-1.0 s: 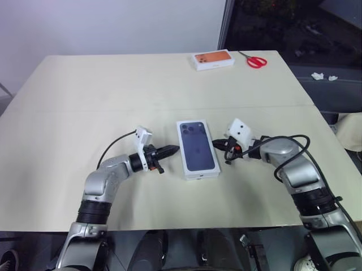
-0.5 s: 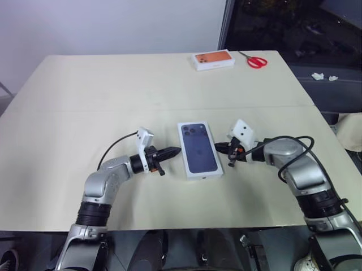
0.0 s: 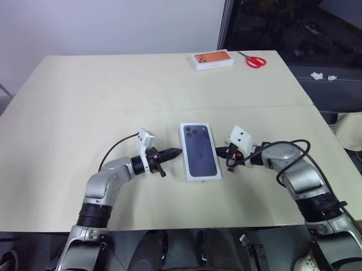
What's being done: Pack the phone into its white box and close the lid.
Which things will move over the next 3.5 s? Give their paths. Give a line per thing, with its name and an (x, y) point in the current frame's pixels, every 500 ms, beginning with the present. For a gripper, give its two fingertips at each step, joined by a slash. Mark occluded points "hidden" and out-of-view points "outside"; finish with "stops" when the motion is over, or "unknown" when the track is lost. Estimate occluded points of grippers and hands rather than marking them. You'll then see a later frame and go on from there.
left gripper: (182, 150)/(182, 151) (177, 146)/(177, 148) (176, 145)/(176, 146) (175, 137)/(175, 139) (177, 139)/(177, 141) (184, 149)/(184, 151) (187, 153)/(187, 154) (189, 151)/(189, 152)
right gripper: (214, 149)/(214, 151) (211, 146)/(211, 148) (211, 144)/(211, 145) (211, 129)/(211, 130) (210, 134)/(210, 136) (211, 154)/(211, 156) (212, 145)/(212, 147) (205, 157)/(205, 159)

